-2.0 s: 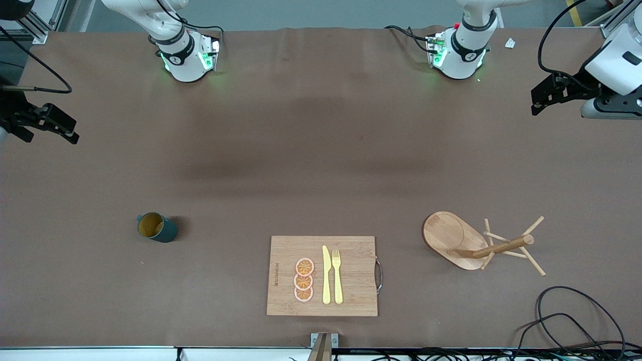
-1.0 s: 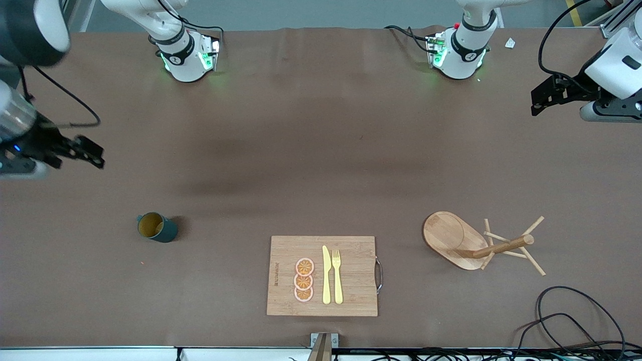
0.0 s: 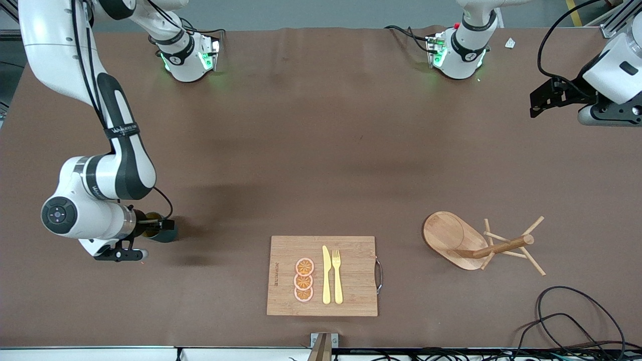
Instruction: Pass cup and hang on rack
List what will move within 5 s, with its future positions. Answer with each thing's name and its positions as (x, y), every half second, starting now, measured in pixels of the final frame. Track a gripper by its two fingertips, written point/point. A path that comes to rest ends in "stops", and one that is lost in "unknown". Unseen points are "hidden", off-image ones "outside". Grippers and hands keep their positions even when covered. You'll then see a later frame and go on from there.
dark teal cup: (157, 228) (158, 228) (159, 236) (230, 221) (315, 200) (343, 198) (349, 198) stops
robot's left gripper: (533, 115)/(577, 116) (534, 115)/(579, 117) (534, 115)/(578, 117) (535, 115)/(579, 117) (536, 116)/(580, 117) (535, 117)/(579, 118) (534, 118)/(577, 119) (515, 120)/(557, 120) (450, 134)/(489, 128) (380, 162)/(412, 150) (329, 180)/(352, 161)
robot's right gripper: (142, 226)/(170, 226) (158, 228)/(171, 228) (164, 234)/(166, 234) (229, 226)/(231, 226) (322, 198)/(323, 198) (355, 193)/(356, 194) (346, 194)/(359, 196) (300, 207)/(330, 211) (175, 242)/(210, 241) (51, 241)/(89, 240) outside/(33, 192)

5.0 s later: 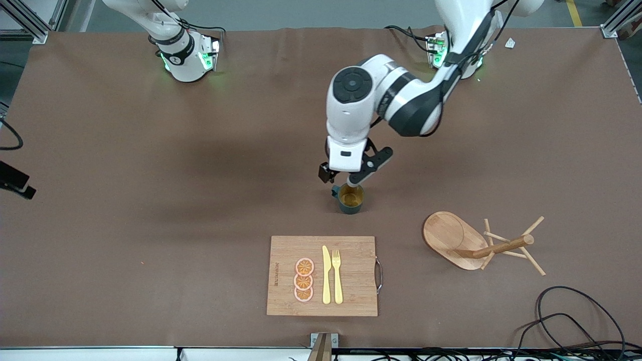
dark teal cup: (349, 198) (349, 198) (349, 198) (349, 198) (349, 198) (350, 199) (353, 202) (355, 205) (383, 213) (412, 221) (438, 221)
robot's left gripper: (331, 180)/(354, 161) (321, 184)/(338, 163) (321, 185)/(335, 166) (323, 194)/(335, 178) (326, 196)/(336, 184) (329, 197)/(337, 188) (335, 195)/(339, 190) (337, 199)/(341, 195) (368, 203)/(372, 197) (414, 215)/(416, 208) (445, 219)/(445, 211)
robot's right gripper: outside/(32, 195) (6, 164)/(48, 165) (20, 149)/(60, 153) (23, 138)/(63, 143) stops

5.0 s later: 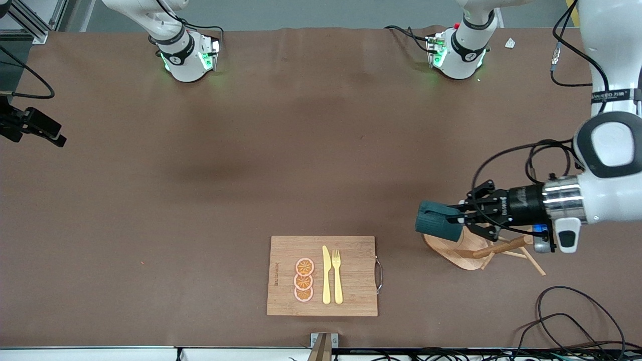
dark teal cup: (439, 221) (452, 224) (461, 226) (470, 228) (479, 229) (484, 231) (486, 232) (488, 233) (488, 234) stops
robot's left gripper: (447, 219)/(447, 211) (469, 227)/(468, 219) (483, 229)/(482, 221) (490, 232)/(488, 224) (497, 232)/(495, 224) (498, 233)/(497, 225) (503, 234)/(502, 226) (504, 234)/(502, 226) (509, 241)/(504, 220) (523, 247)/(514, 212) (491, 218)/(496, 189)

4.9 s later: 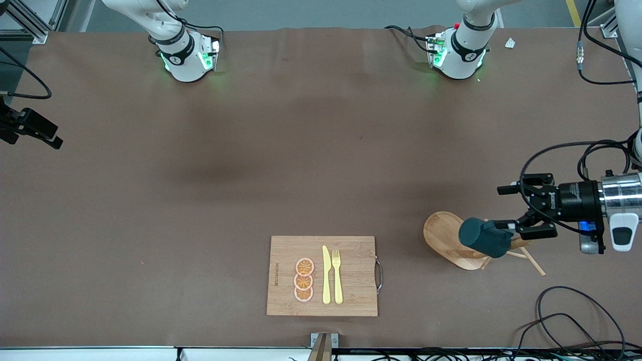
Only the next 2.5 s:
robot's left gripper: (497, 224)/(498, 193) (481, 195)/(506, 180) (512, 176)/(553, 172) (555, 127)/(604, 126) (552, 111)/(598, 111) (550, 105)/(596, 105)

